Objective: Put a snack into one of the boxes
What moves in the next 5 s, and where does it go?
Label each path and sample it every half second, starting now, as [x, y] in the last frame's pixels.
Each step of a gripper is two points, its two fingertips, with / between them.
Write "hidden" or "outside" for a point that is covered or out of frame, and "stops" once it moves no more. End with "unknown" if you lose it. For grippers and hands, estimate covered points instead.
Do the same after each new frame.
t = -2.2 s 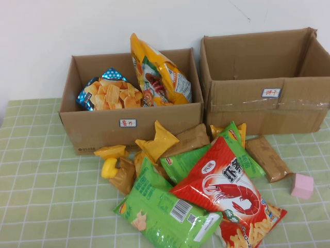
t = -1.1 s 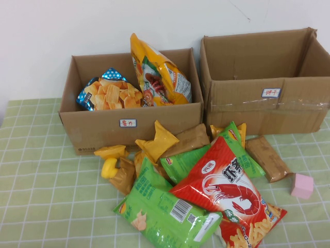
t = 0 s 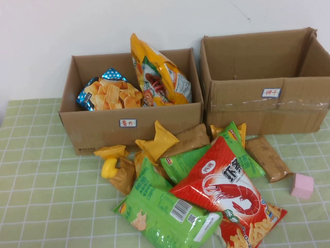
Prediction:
small yellow snack packet: [111, 152] [111, 152] [111, 152] [111, 152] [111, 152] [111, 152] hidden hidden hidden [141, 135] [209, 65]
left gripper: outside outside outside [76, 162]/[66, 131] [119, 159]/[112, 137] [125, 162]/[137, 145] [124, 164]/[140, 148] [125, 162]/[140, 150] [133, 154]/[141, 145] [152, 137]/[153, 128] [216, 84]/[208, 67]

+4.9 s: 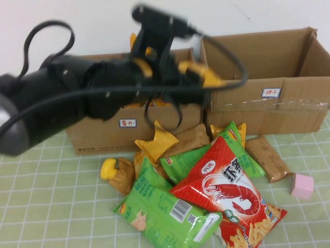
small yellow snack packet: [202, 74] [239, 27] hidden hidden hidden hidden hidden hidden hidden hidden hidden
brown snack packet: [268, 159] [268, 159] [268, 159] [268, 159] [268, 159] [268, 159] [268, 159] [268, 159] [268, 159] [268, 159] [270, 102]
left gripper: [207, 94]/[200, 77] [251, 45]/[242, 25] [230, 54]/[221, 25] [210, 63]/[199, 26] [147, 151]/[145, 92] [82, 216]/[80, 183] [58, 223]/[52, 216] [50, 226]/[43, 219] [50, 226]/[43, 219] [50, 226]/[43, 219] [40, 221]/[33, 215]
right gripper: outside outside outside outside outside outside outside [263, 151]/[281, 164] [259, 163]/[283, 157] [260, 168]/[280, 158] [261, 118]/[278, 103]

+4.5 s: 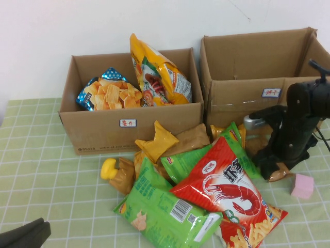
brown snack packet: [268, 159] [270, 102] [272, 46] hidden hidden hidden hidden hidden hidden hidden hidden
left gripper: [50, 226]/[43, 219] [40, 221]/[33, 215] [30, 216]/[24, 211] [26, 214]/[20, 209] stops
right gripper: [260, 168]/[280, 158] [261, 118]/[278, 103] [263, 67]/[277, 49] [267, 46]/[282, 27] [273, 46]/[290, 26] outside outside outside outside outside outside

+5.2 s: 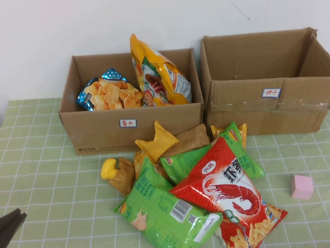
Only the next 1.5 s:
left gripper: [26, 214]/[20, 209] [37, 227]/[30, 222] outside outside

